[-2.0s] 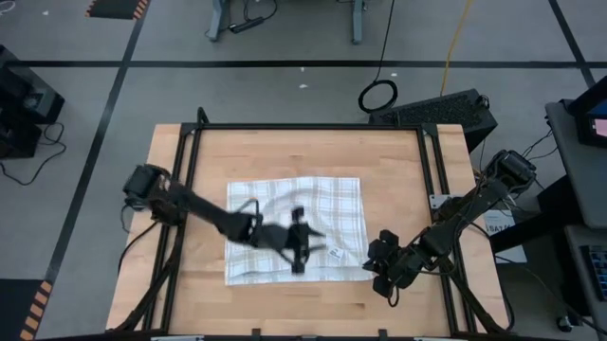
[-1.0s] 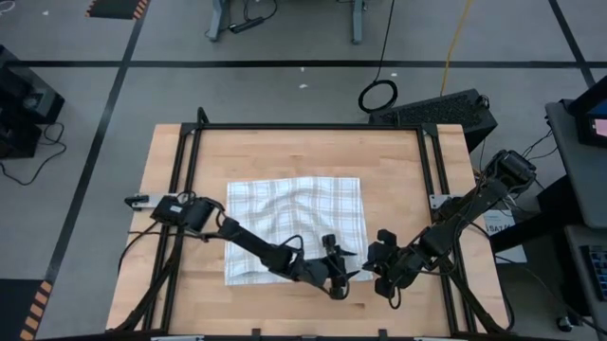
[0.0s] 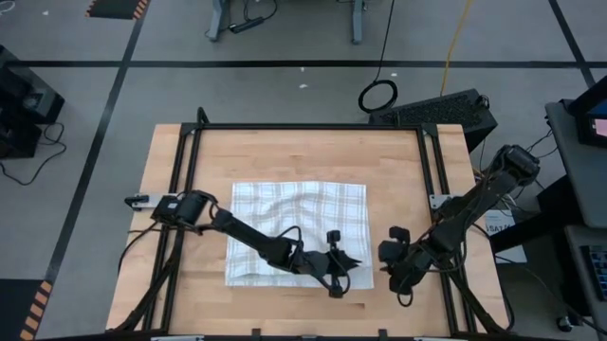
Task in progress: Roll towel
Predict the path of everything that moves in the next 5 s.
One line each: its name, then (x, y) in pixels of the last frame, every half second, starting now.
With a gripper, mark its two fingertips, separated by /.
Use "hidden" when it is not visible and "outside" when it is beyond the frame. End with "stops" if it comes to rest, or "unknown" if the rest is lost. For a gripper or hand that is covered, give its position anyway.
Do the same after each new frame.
robot's left gripper: (362, 263)/(362, 263) (365, 261)/(365, 261) (367, 270)/(367, 270) (367, 267)/(367, 268) (367, 267)/(367, 267) (367, 266)/(367, 266) (366, 266)/(366, 270) (293, 270)/(293, 286) (237, 278)/(237, 289) (234, 276)/(235, 287) (235, 277)/(235, 278)
robot's right gripper: (381, 269)/(381, 262) (372, 272)/(372, 269) (366, 268)/(366, 267) (373, 269)/(373, 269) (380, 268)/(380, 266) (372, 272)/(372, 254) (373, 266)/(373, 265) (376, 269)/(376, 269) stops

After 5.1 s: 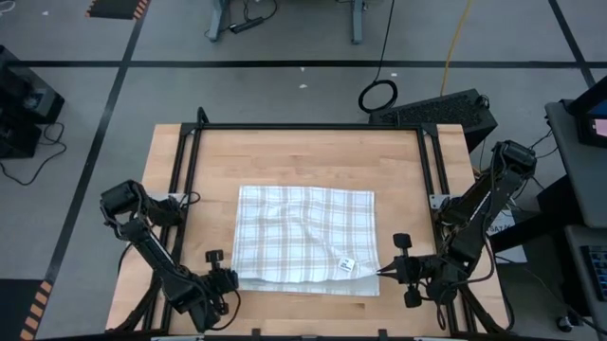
white plaid towel: (305, 241) (305, 246) (304, 252) (305, 257) (306, 258) (307, 257) (310, 254) (308, 253) (304, 254) stops
robot's left gripper: (234, 275)/(234, 276) (227, 263)/(227, 263) (219, 275)/(219, 275) (220, 297)/(220, 297) (226, 304)/(225, 316) (247, 261)/(249, 273) (250, 237)/(252, 242) (248, 237)/(250, 241) (252, 221)/(253, 225) (244, 212)/(244, 213) (245, 213)/(246, 213)
robot's right gripper: (378, 273)/(378, 273) (382, 270)/(382, 270) (383, 274)/(383, 274) (383, 274)/(383, 274) (383, 274)/(383, 274) (383, 274)/(383, 274) (385, 281)/(385, 281) (381, 284)/(381, 283) (380, 284)/(380, 284) (382, 289)/(382, 288) (388, 308)/(386, 298)

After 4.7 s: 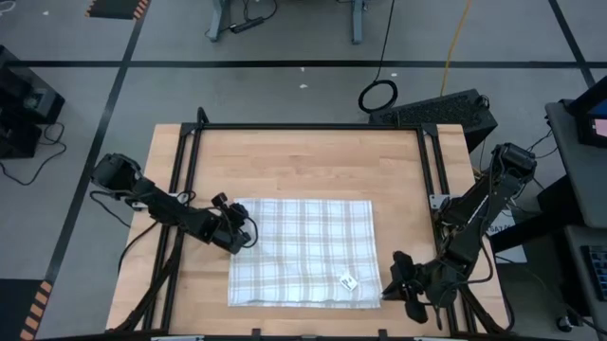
robot's left gripper: (245, 213)/(246, 213) (245, 212)/(246, 212) (260, 221)/(261, 222) (281, 250)/(281, 251) (283, 262)/(283, 263) (278, 268)/(278, 269) (287, 281)/(287, 282) (282, 288)/(282, 289) (276, 305)/(275, 308) (273, 296)/(271, 310) (269, 299)/(269, 300)
robot's right gripper: (384, 298)/(383, 295) (377, 295)/(376, 284) (354, 279)/(354, 274) (338, 266)/(338, 266) (323, 254)/(323, 254) (320, 253)/(320, 253) (315, 249)/(315, 249) (313, 231)/(313, 231) stops

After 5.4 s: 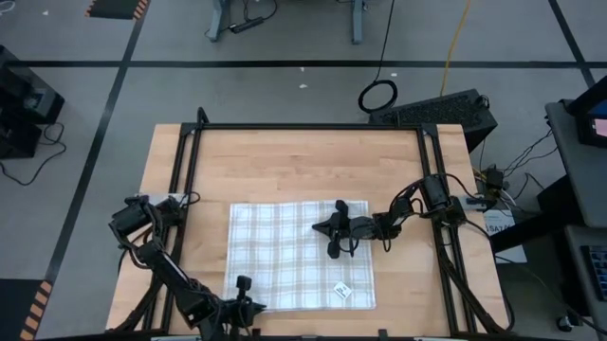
white plaid towel: (299, 257) (300, 257) (300, 257) (300, 257) (301, 258) (301, 258) (300, 256) (299, 247) (297, 238) (296, 230) (296, 226)
robot's left gripper: (266, 308)/(266, 309) (269, 311)/(267, 327) (254, 293)/(252, 312) (254, 311)/(252, 321) (247, 324)/(245, 330) (277, 258)/(277, 263) (268, 225)/(269, 230) (256, 205)/(258, 209) (273, 209)/(274, 214) (259, 236)/(260, 240) (256, 218)/(258, 222)

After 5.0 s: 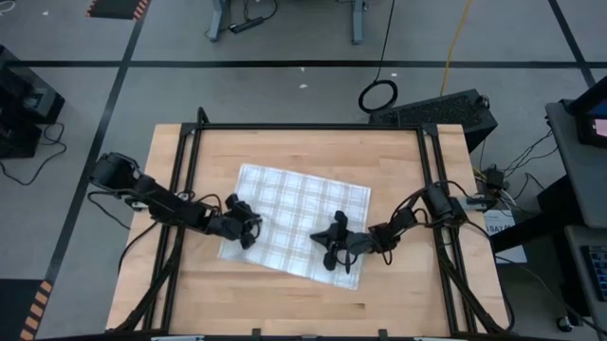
robot's left gripper: (257, 217)/(258, 221) (263, 227)/(264, 232) (253, 224)/(254, 227) (256, 206)/(258, 210) (261, 209)/(262, 214) (259, 225)/(261, 229) (247, 220)/(249, 224) (263, 185)/(265, 188) (266, 215)/(268, 219) (262, 211)/(264, 215) (260, 195)/(262, 199)
robot's right gripper: (311, 237)/(311, 237) (316, 221)/(316, 221) (318, 221)/(318, 221) (319, 234)/(319, 234) (317, 217)/(317, 217) (338, 220)/(338, 220) (353, 231)/(353, 231) (349, 239)/(349, 239) (355, 237)/(355, 237) (346, 254)/(346, 254) (338, 250)/(338, 250)

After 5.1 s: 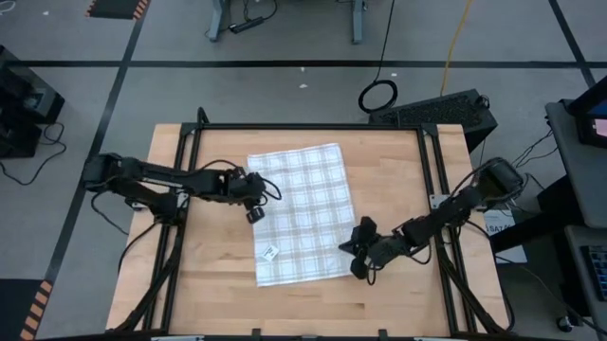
robot's left gripper: (259, 194)/(261, 199) (252, 218)/(254, 222) (252, 209)/(254, 213) (264, 234)/(264, 239) (260, 258)/(258, 273) (257, 265)/(251, 284) (253, 271)/(244, 288) (251, 270)/(244, 282) (251, 271)/(246, 280) (252, 272)/(251, 273) (251, 271)/(251, 271)
robot's right gripper: (339, 247)/(339, 247) (349, 240)/(349, 240) (344, 254)/(344, 253) (345, 258)/(345, 257) (357, 287)/(355, 276) (359, 288)/(356, 275) (359, 287)/(356, 274) (359, 287)/(357, 275) (358, 291)/(355, 276) stops

